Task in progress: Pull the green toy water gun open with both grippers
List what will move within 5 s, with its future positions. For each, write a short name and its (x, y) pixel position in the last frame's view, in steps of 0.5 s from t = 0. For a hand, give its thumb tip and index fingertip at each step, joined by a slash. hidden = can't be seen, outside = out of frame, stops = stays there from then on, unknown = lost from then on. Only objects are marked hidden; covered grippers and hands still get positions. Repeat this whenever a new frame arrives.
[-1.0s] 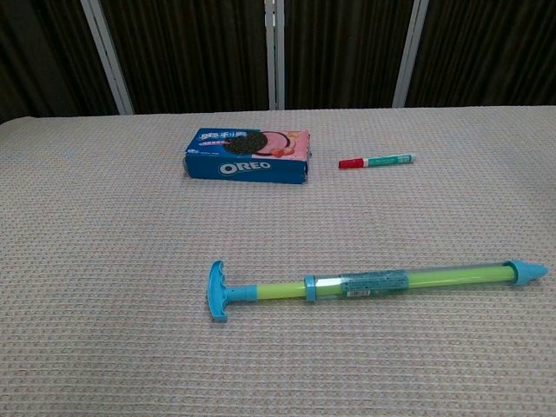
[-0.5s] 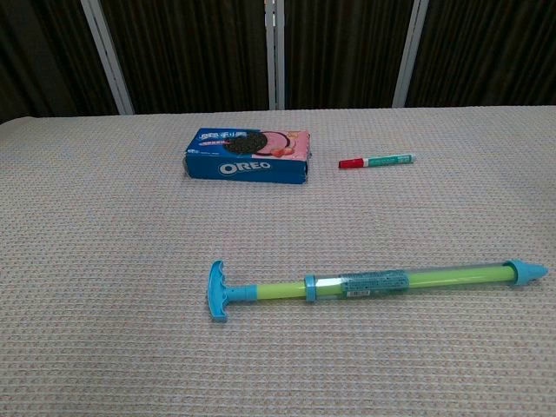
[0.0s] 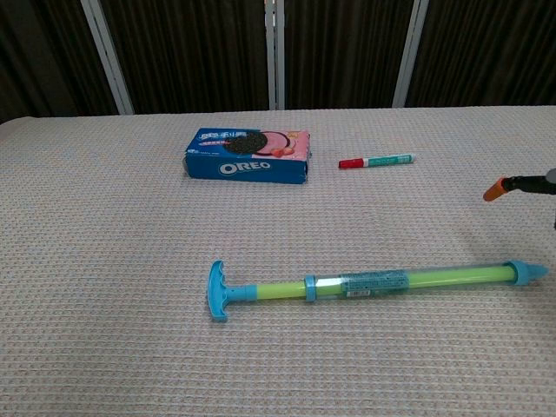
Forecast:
green and blue toy water gun: (375, 283) (375, 283) (374, 284) (371, 287) (362, 285) (349, 281) (346, 279) (347, 278) (347, 280) (347, 273) (345, 249)
left robot hand: outside outside outside outside (47, 255)/(74, 211) (139, 278)/(161, 240) (189, 289)/(206, 258) (206, 294)/(221, 268) (210, 297)/(221, 276) (207, 287)/(216, 270) (175, 263)/(180, 247)
right robot hand: (554, 256)/(486, 199) (521, 278)/(478, 238) (501, 287)/(477, 261) (496, 290)/(478, 268) (488, 287)/(473, 268) (474, 285)/(460, 265) (470, 281)/(456, 263) (470, 280)/(457, 262) (471, 283)/(458, 264) (473, 276)/(460, 257) (490, 251)/(478, 234)

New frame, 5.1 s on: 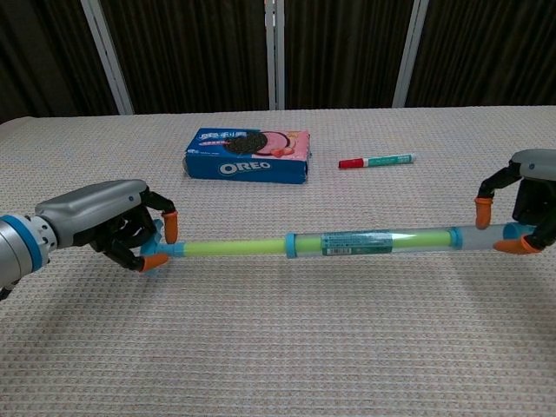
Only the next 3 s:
green and blue toy water gun: (344, 243) (337, 229) (329, 218) (328, 213) (317, 231) (299, 253) (299, 253)
left robot hand: (168, 257)/(171, 242) (128, 247)/(131, 233) (99, 236)/(103, 224) (81, 233)/(83, 221) (66, 227)/(76, 183) (45, 219)/(69, 126) outside
right robot hand: (494, 246)/(482, 228) (514, 226)/(501, 208) (533, 210)/(520, 195) (551, 204)/(539, 189) (553, 203)/(538, 161) (554, 195)/(534, 114) outside

